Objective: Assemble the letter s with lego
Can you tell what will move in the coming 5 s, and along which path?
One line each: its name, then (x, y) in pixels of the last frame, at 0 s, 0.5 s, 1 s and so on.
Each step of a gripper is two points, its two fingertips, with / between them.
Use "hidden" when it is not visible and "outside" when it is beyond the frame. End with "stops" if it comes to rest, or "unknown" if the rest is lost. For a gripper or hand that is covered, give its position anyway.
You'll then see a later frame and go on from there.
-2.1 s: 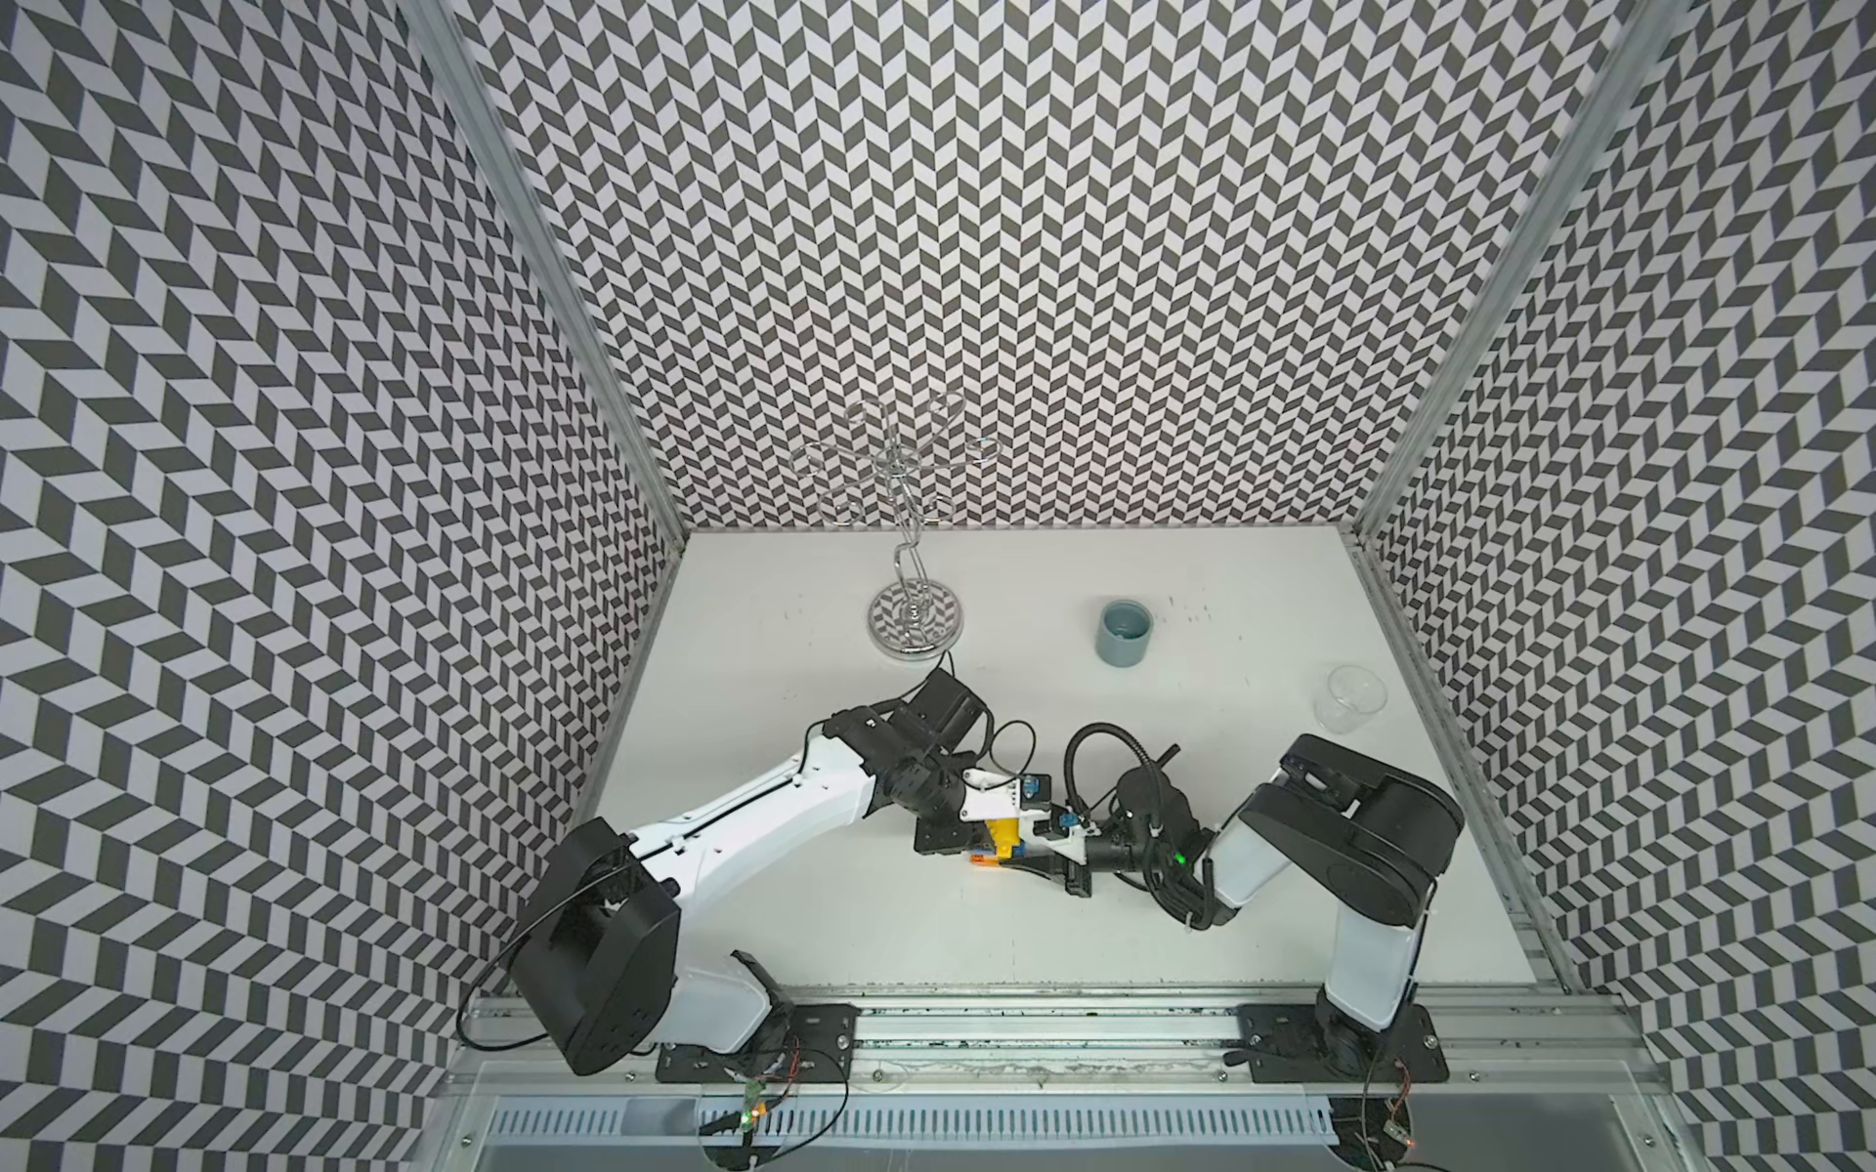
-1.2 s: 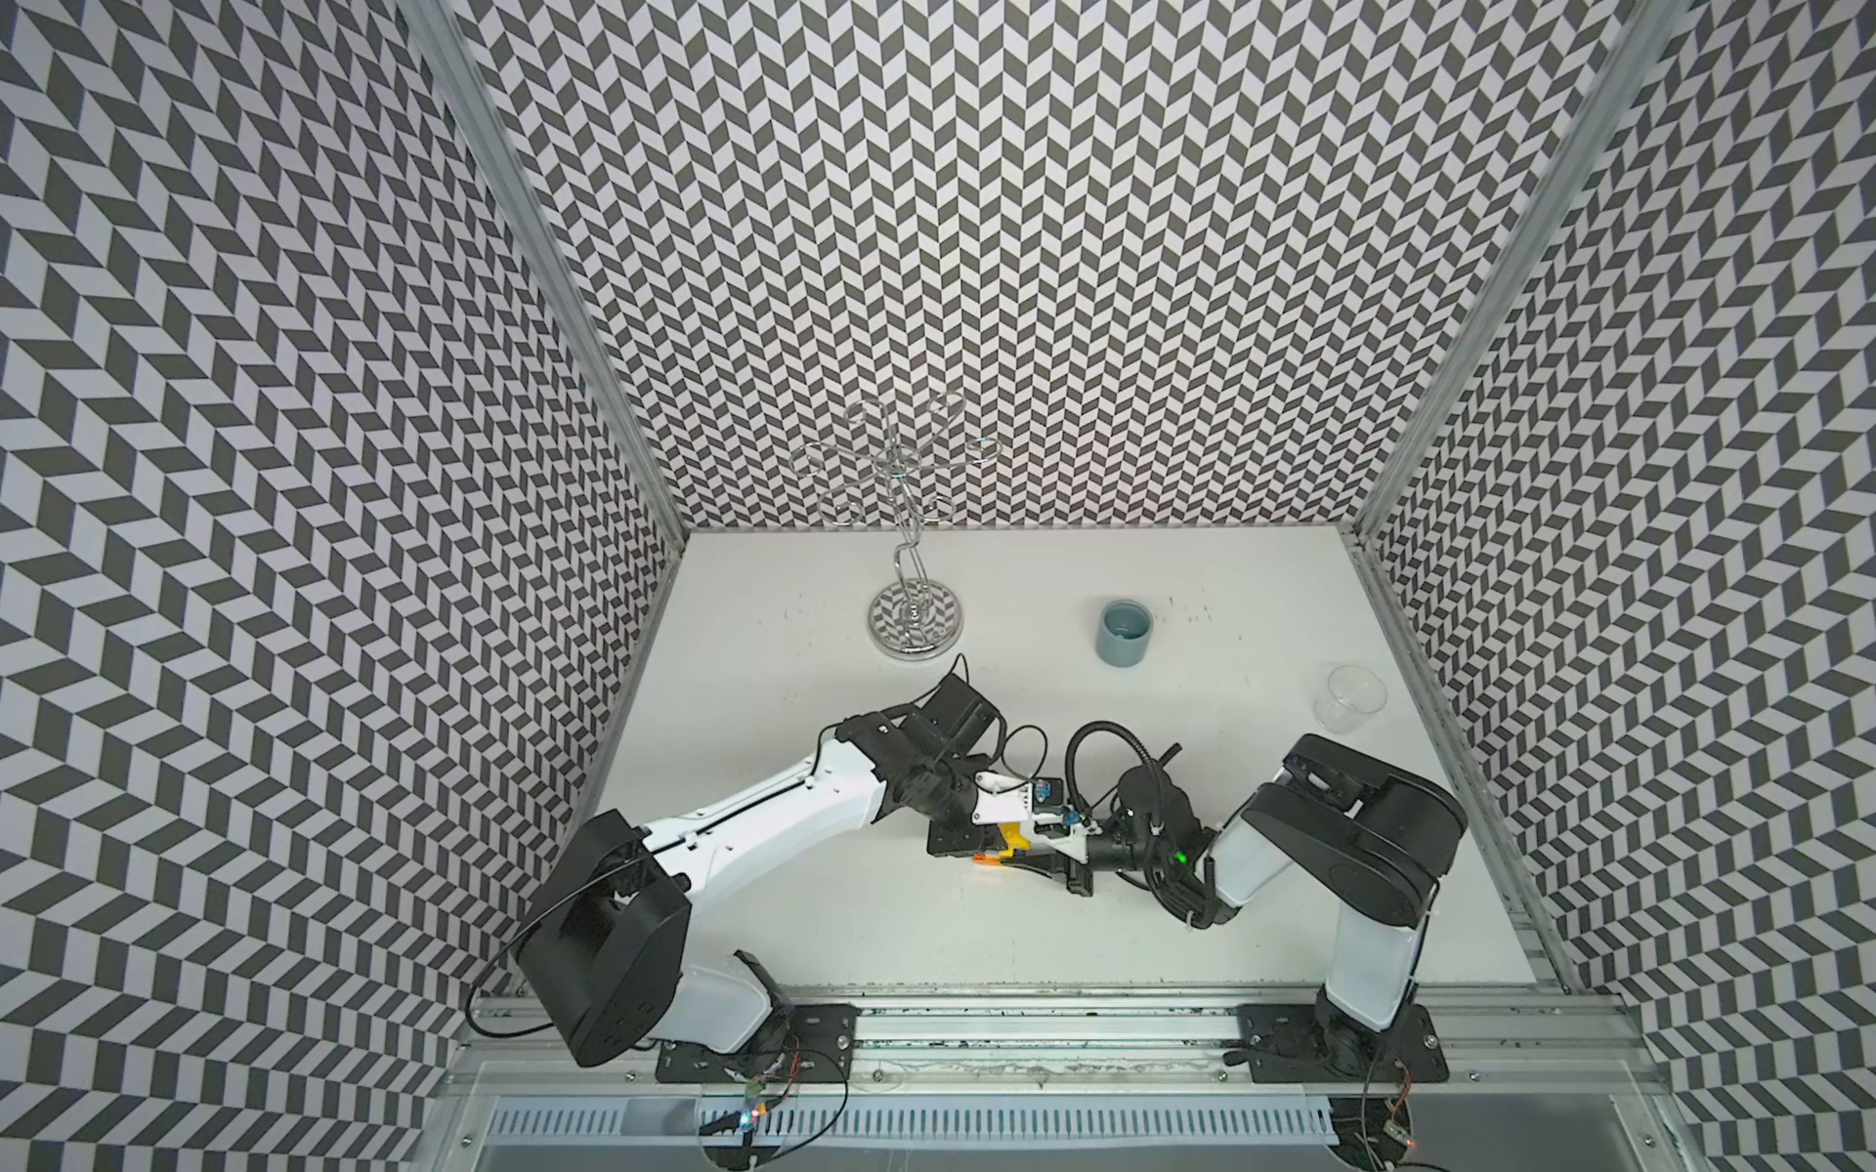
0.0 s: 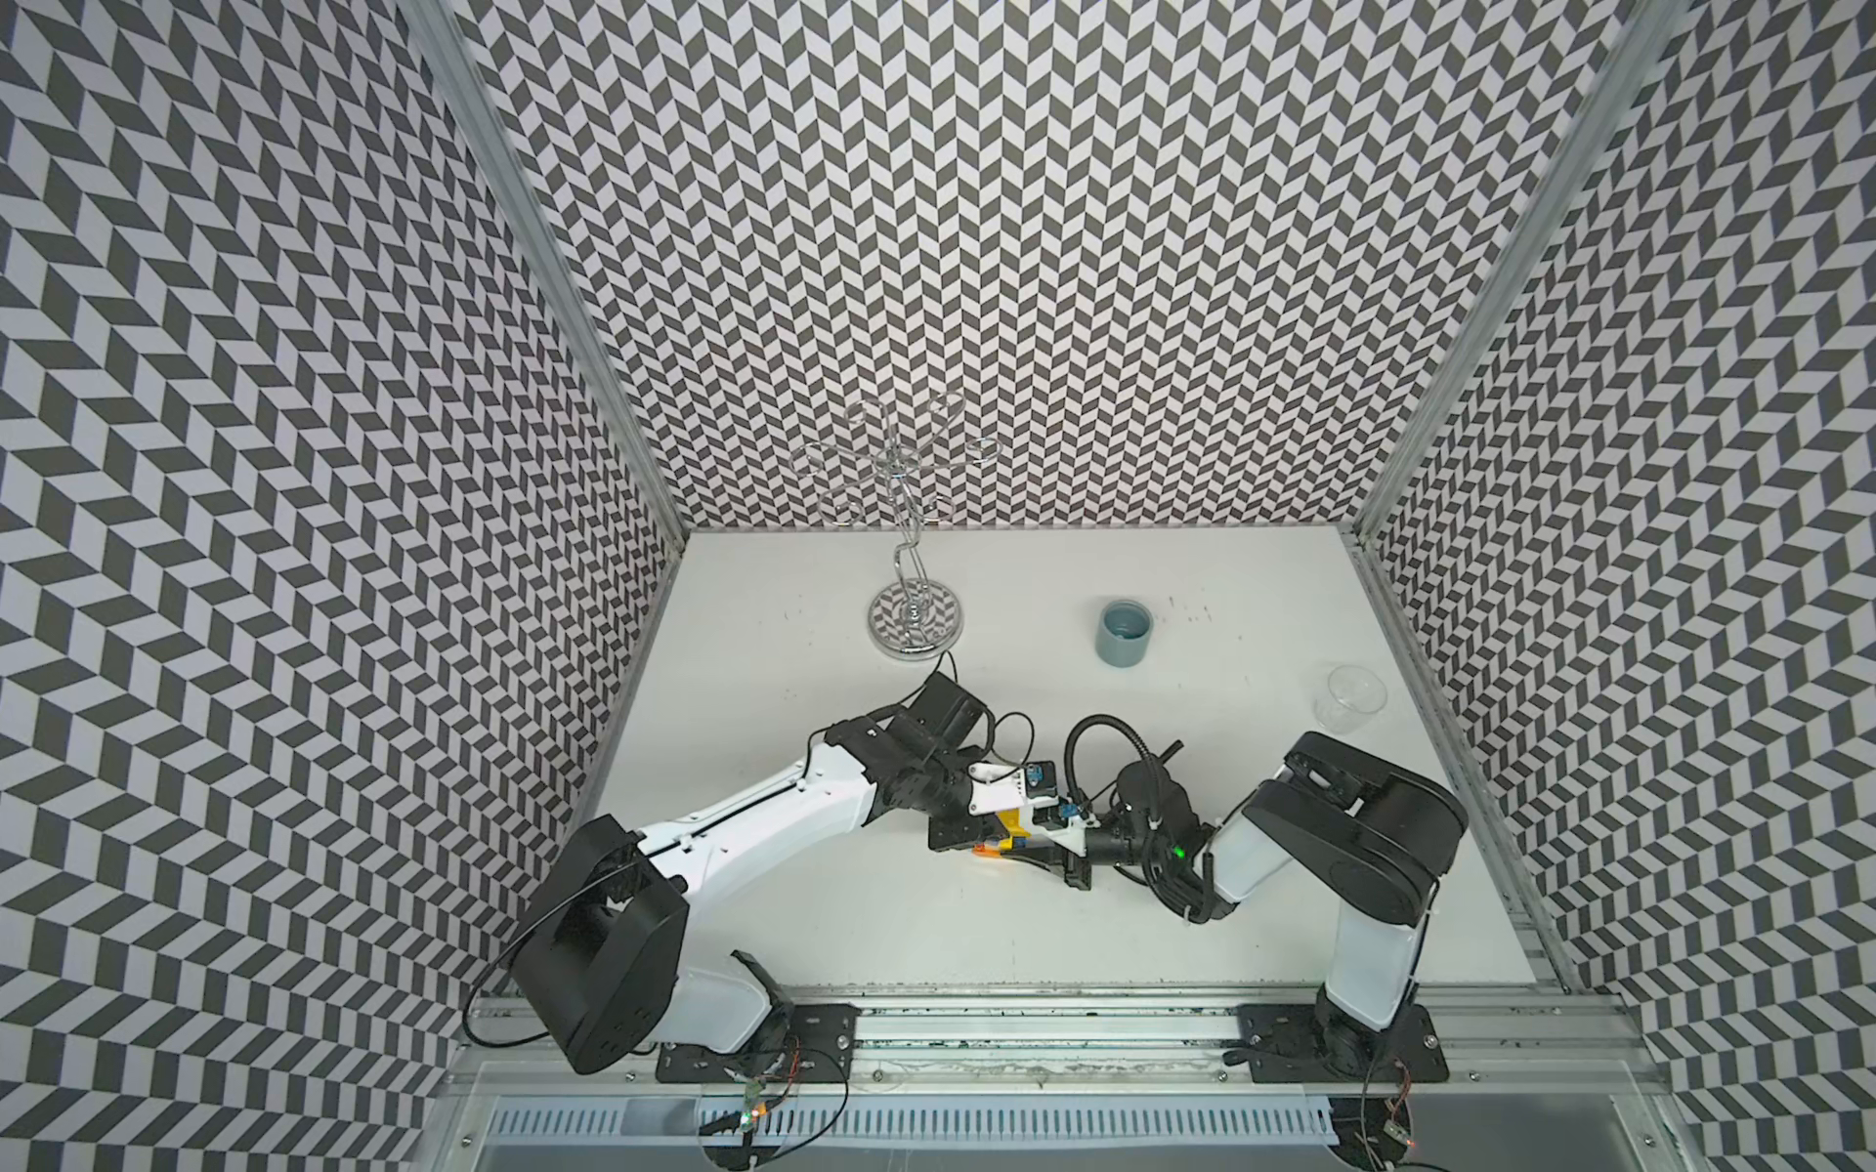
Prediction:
curved yellow lego brick: (1008, 817) (1005, 806) (995, 792) (962, 752) (952, 754) (951, 766) (948, 765) hidden (947, 774) (955, 702) (980, 760)
robot's left gripper: (1000, 805)/(1001, 832) (997, 794)/(1000, 821) (991, 789)/(994, 815) (956, 739)/(964, 764) (937, 759)/(947, 779) (930, 756)/(945, 785) (928, 757)/(941, 782) (927, 763)/(940, 789) (926, 766)/(936, 785) (937, 698)/(948, 720) (964, 758)/(968, 784)

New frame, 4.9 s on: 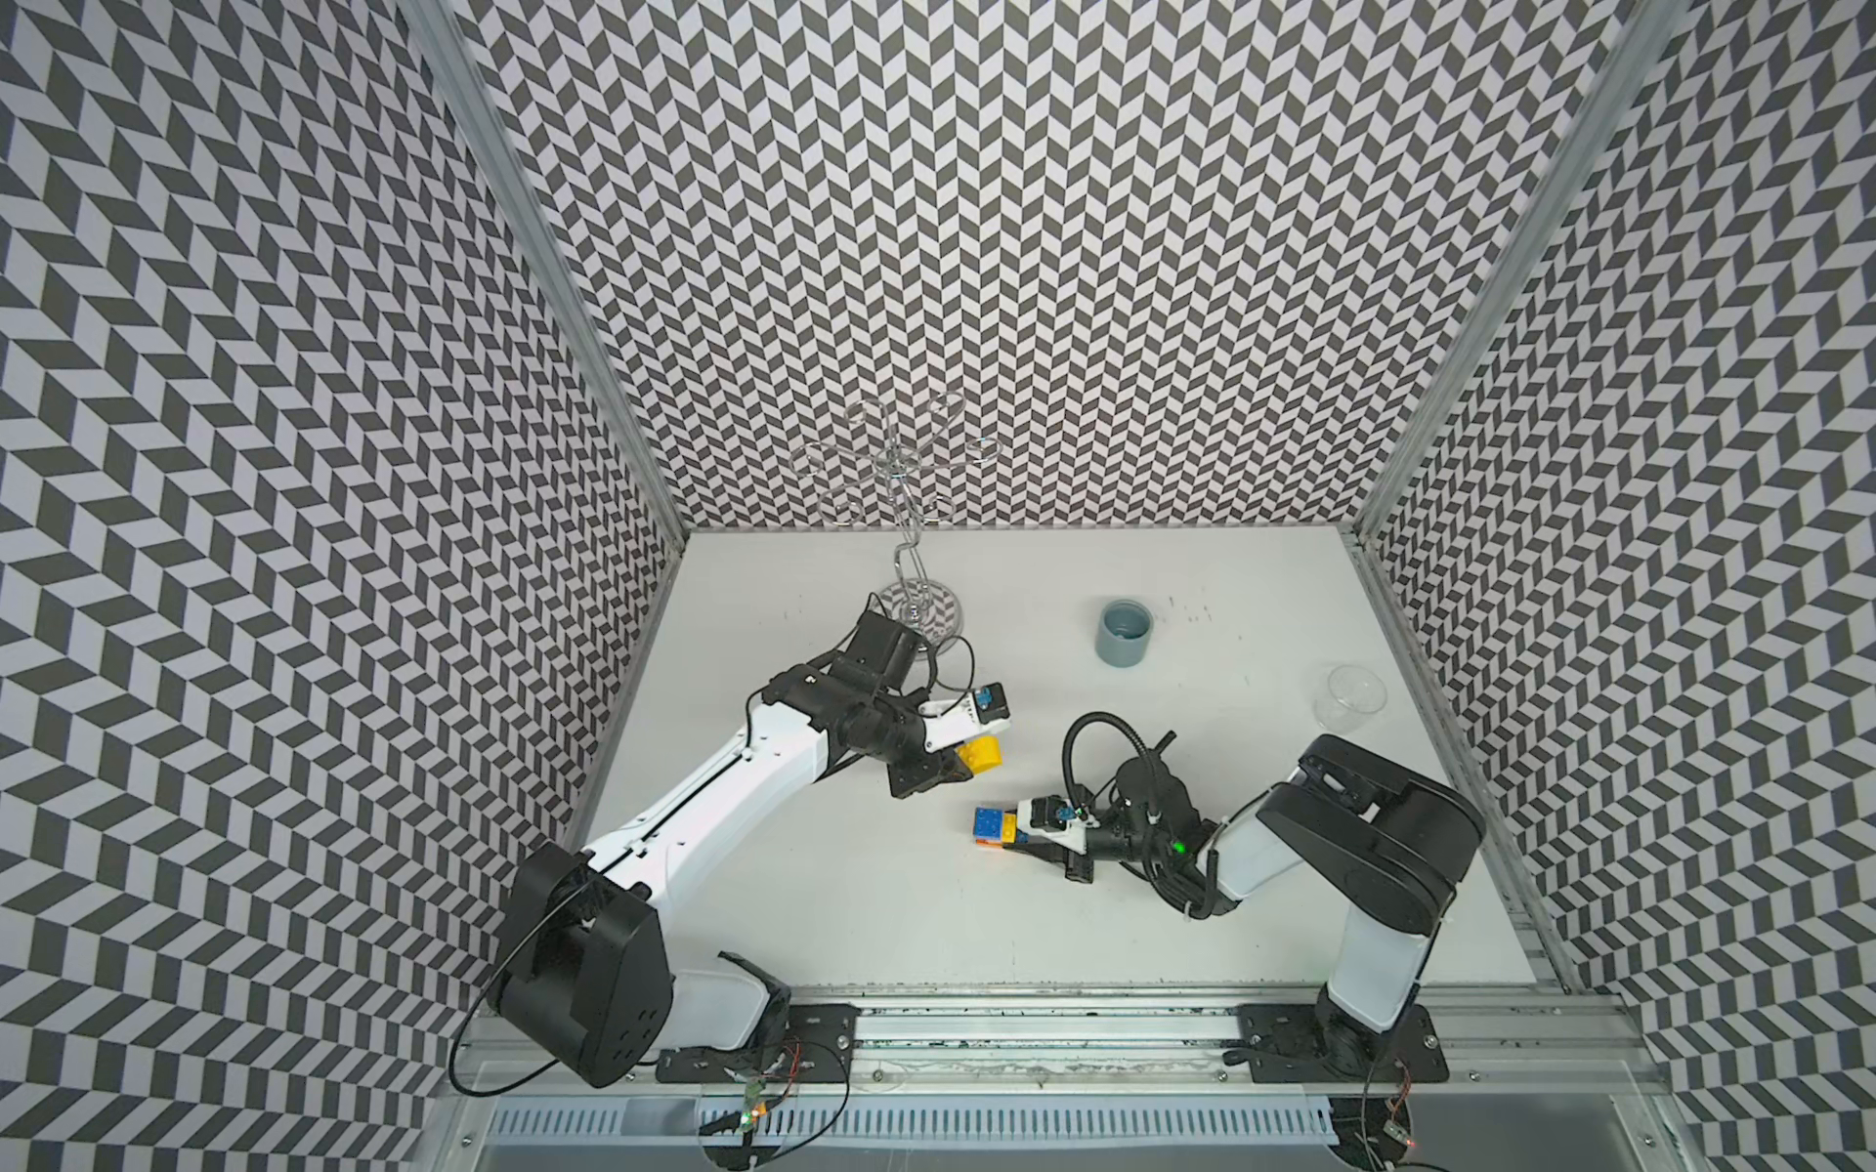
curved yellow lego brick: (979, 753) (986, 790) (991, 819) (994, 811) stops
robot's left gripper: (961, 749)/(967, 775) (976, 785)/(978, 812) (974, 810)/(974, 838) (975, 801)/(975, 828) (979, 798)/(979, 824) (983, 802)/(982, 829) (983, 801)/(982, 828) (987, 800)/(987, 827) stops

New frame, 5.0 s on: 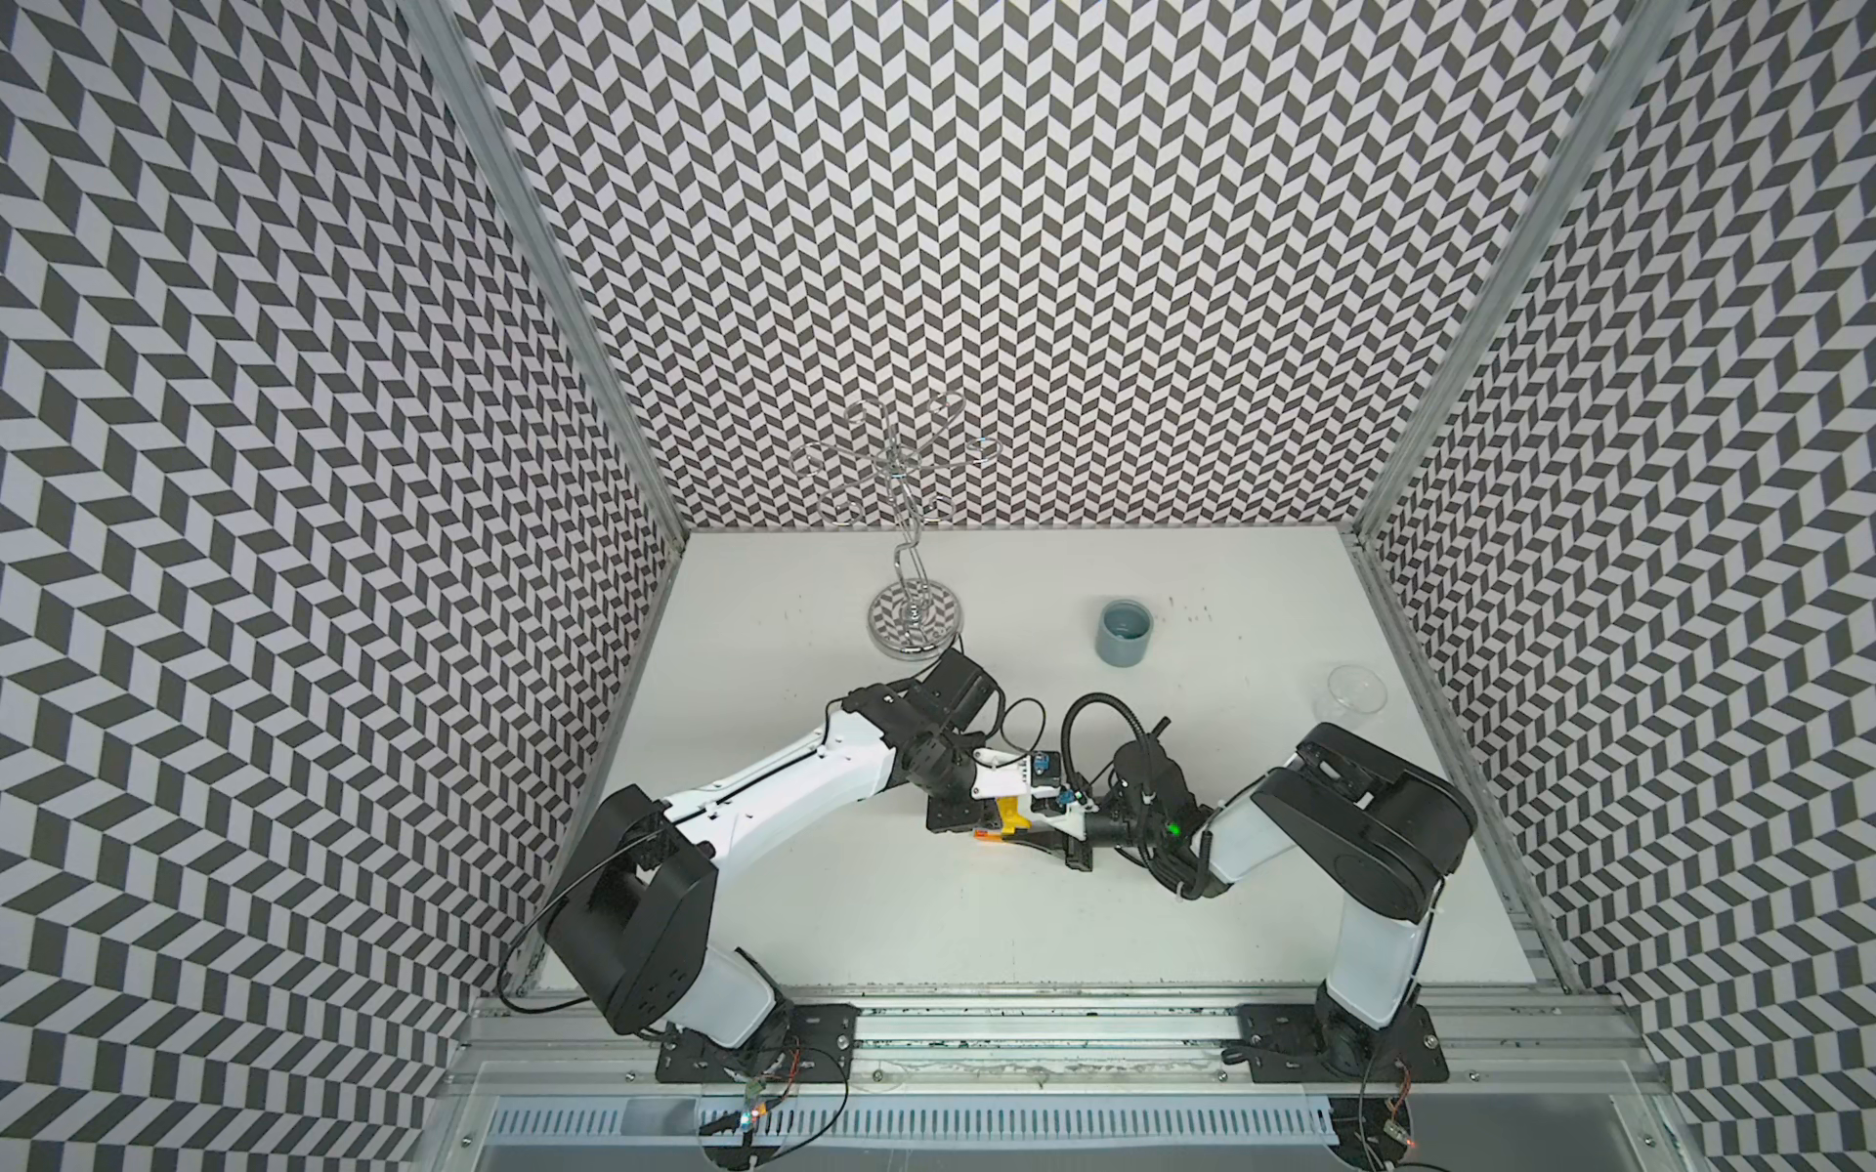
curved yellow lego brick: (1008, 809) (1010, 809) (1011, 809) (1011, 809) (1005, 804) (1004, 785) (1007, 760) stops
blue, yellow and orange lego stack: (1000, 826) (1002, 824) (1003, 823) (1003, 823) (1003, 821) (1004, 809) (1005, 794) stops
robot's left gripper: (999, 800)/(998, 827) (1001, 800)/(1000, 827) (1002, 796)/(1002, 823) (1003, 796)/(1003, 823) (1001, 775)/(1004, 853) (950, 703)/(981, 772) (898, 650)/(959, 683) (873, 660)/(939, 667) (874, 685)/(938, 683) stops
robot's right gripper: (1005, 837)/(1006, 811) (1006, 835)/(1007, 810) (1007, 834)/(1009, 808) (1007, 834)/(1009, 808) (1007, 831)/(1009, 805) (1013, 820)/(1016, 795) (1010, 800)/(1015, 782) stops

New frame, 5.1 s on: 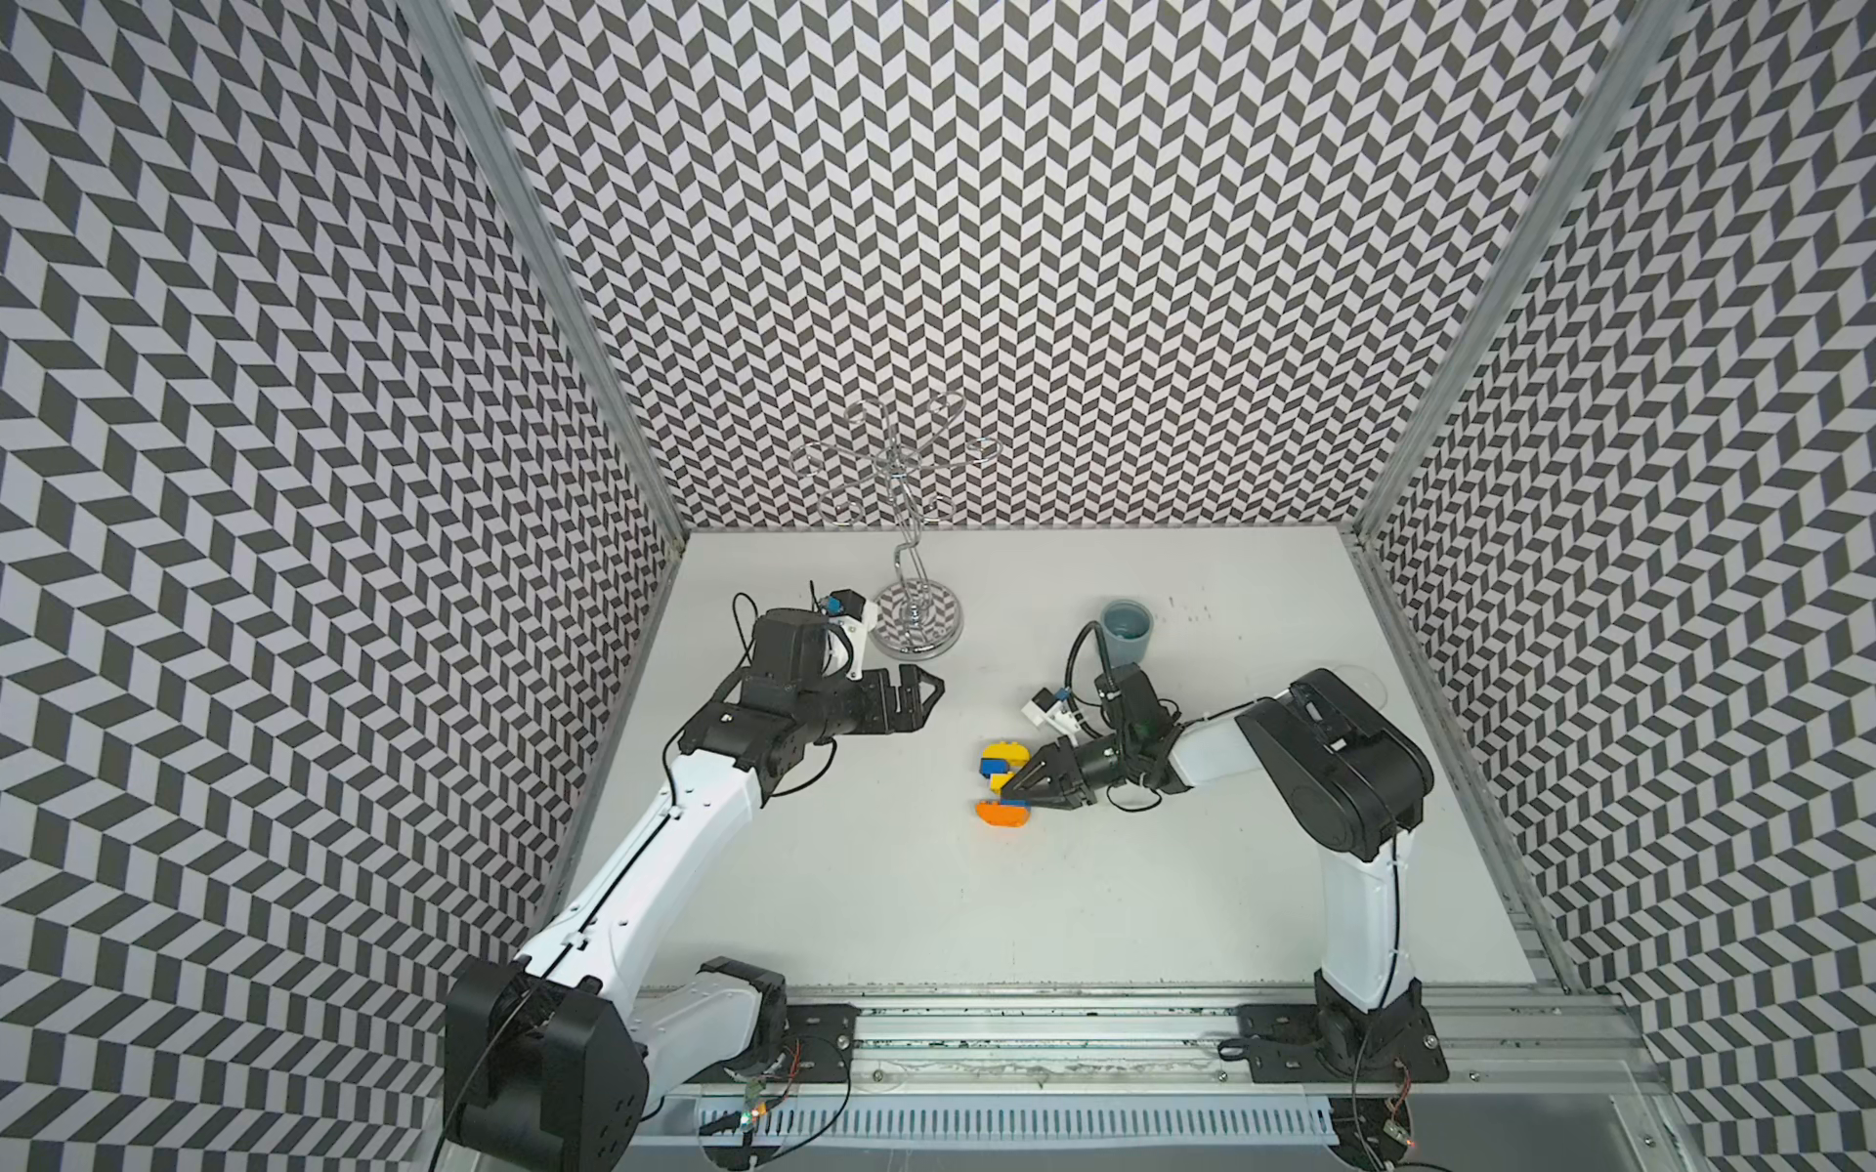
robot's left gripper: (877, 689)/(940, 685) (876, 692)/(939, 688) (874, 693)/(938, 690) (874, 693)/(938, 691) (874, 694)/(938, 691) (874, 694)/(938, 691) (874, 694)/(938, 691) (847, 681)/(914, 676) (780, 700)/(849, 690) (745, 674)/(816, 669) (781, 672)/(850, 685)
robot's right gripper: (1005, 791)/(1012, 797) (1005, 789)/(1011, 797) (1005, 787)/(1013, 796) (1006, 783)/(1015, 795) (1004, 771)/(1017, 781) (1006, 757)/(1027, 763) (1011, 751)/(1033, 752) (1045, 727)/(1074, 723) (1179, 665)/(1221, 653) (1225, 680)/(1270, 673) (1222, 673)/(1283, 664)

